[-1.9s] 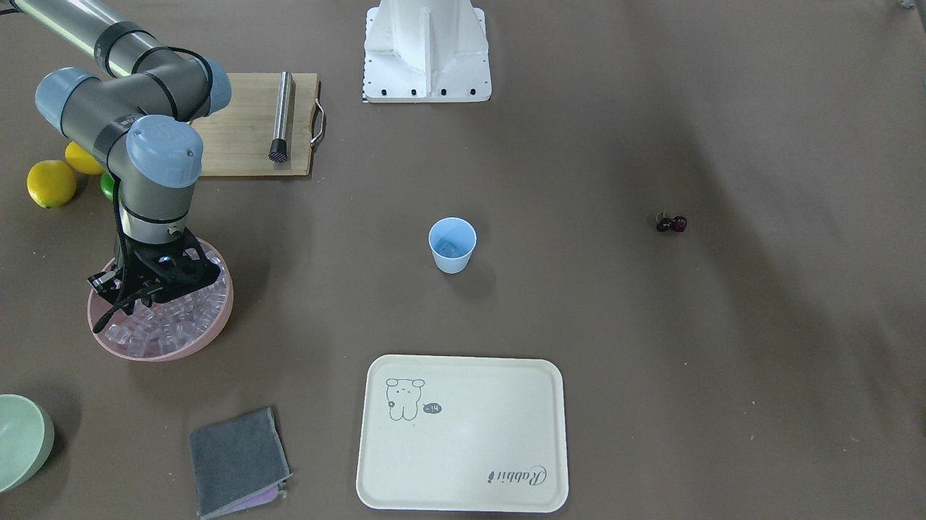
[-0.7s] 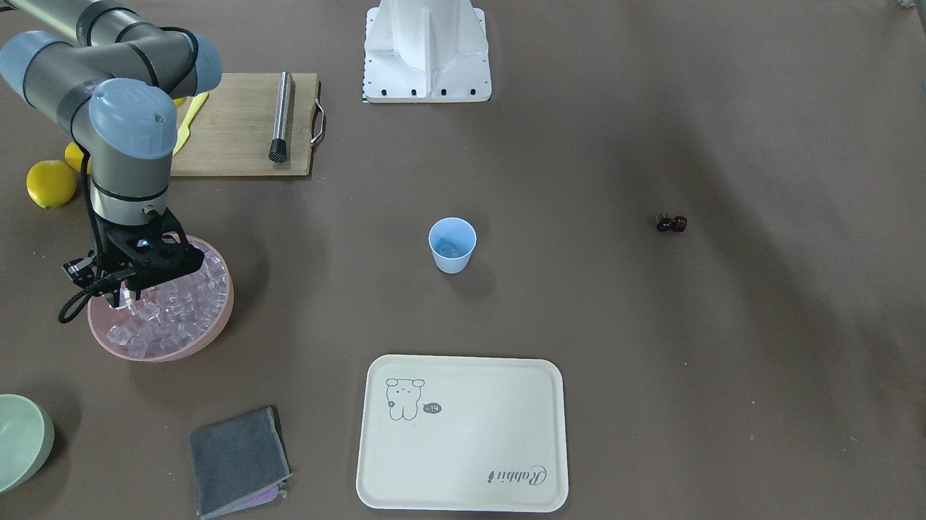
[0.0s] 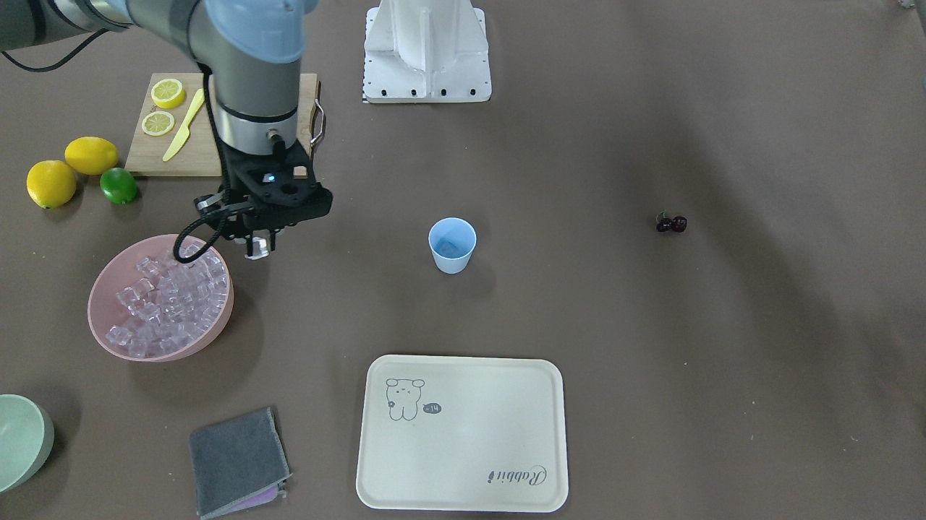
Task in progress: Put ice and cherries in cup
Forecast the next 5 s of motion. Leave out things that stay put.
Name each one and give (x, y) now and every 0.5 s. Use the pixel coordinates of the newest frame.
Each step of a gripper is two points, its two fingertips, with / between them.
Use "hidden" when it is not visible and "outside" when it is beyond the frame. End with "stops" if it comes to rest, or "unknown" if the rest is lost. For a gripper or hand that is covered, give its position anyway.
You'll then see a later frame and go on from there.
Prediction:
clear ice cube: (258, 247) (359, 244) (450, 241) (451, 238) (451, 235) (451, 236) (451, 246) stops
left gripper: (247, 251)/(272, 247) (348, 248)/(372, 244) (440, 245)/(462, 241) (441, 241)/(462, 237) (442, 238)/(462, 233) (430, 242)/(460, 235) (395, 259)/(454, 247) outside outside outside outside
right gripper: outside outside outside outside outside outside (891, 254)/(925, 270) (825, 250)/(865, 266) (735, 244)/(783, 261) (670, 238)/(724, 255) (667, 234)/(721, 247)

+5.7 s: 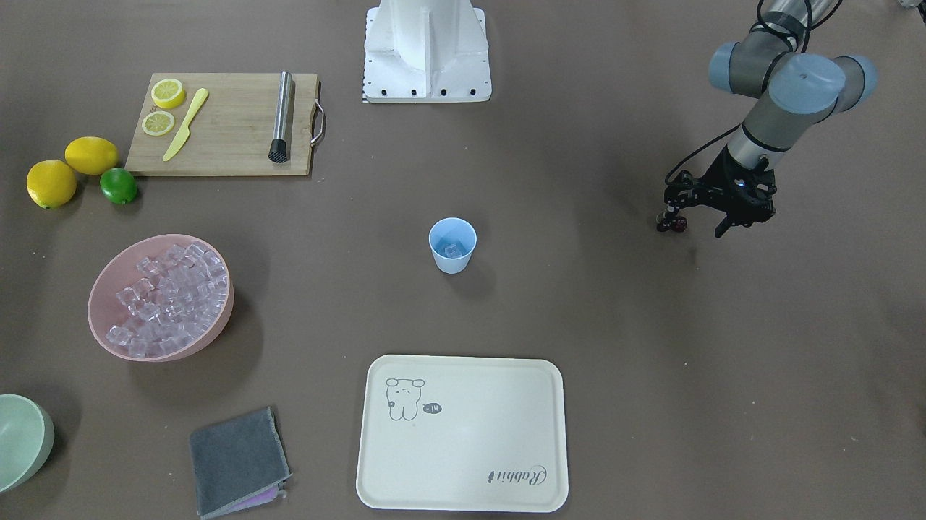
pair of dark cherries: (671, 224) (671, 224) (669, 224) (665, 224) (591, 219) (517, 214) (474, 215) (454, 219) (447, 227) (447, 237) (447, 246)
right gripper: (661, 227)/(718, 235) (661, 228)/(704, 231) (663, 225)/(689, 228) (664, 222)/(674, 225) (592, 217)/(601, 221) (520, 212)/(527, 217) (476, 212)/(483, 217) (456, 217)/(462, 221) (498, 232)/(518, 239) (574, 253)/(616, 265) (650, 274)/(714, 291)

